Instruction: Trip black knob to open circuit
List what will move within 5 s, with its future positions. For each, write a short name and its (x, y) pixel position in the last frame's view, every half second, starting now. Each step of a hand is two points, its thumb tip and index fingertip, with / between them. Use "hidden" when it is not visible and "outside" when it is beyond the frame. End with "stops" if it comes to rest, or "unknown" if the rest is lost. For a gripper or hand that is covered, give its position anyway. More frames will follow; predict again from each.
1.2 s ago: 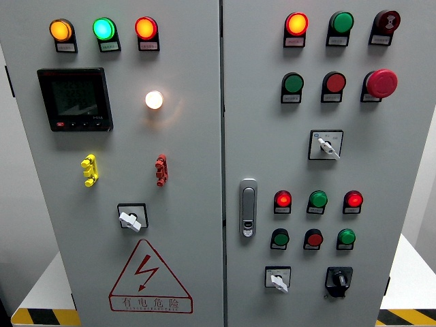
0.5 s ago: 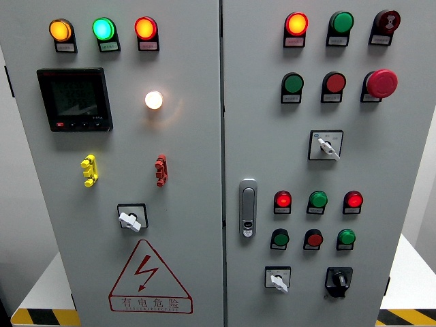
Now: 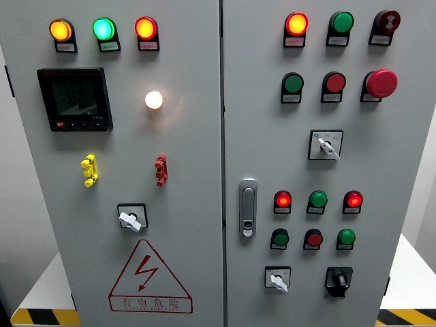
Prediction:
right robot hand: outside outside outside outside outside outside outside (359, 326)/(363, 308) (350, 316)/(353, 296) (345, 314)/(348, 294) (340, 314)/(345, 294)

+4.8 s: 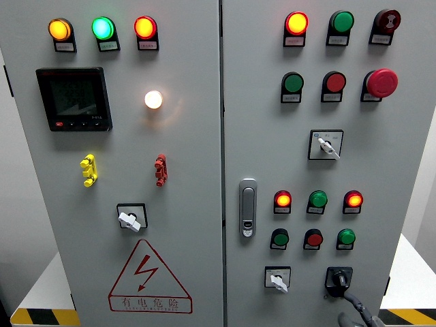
right robot hand: (341, 315)/(345, 295) (339, 313)/(344, 294) (338, 311)/(343, 292) (335, 313)/(339, 293) (332, 312)/(337, 293) (331, 311)/(336, 292) (330, 312)/(335, 293) (334, 314)/(337, 295) (345, 315)/(347, 295) (355, 322)/(357, 303) outside

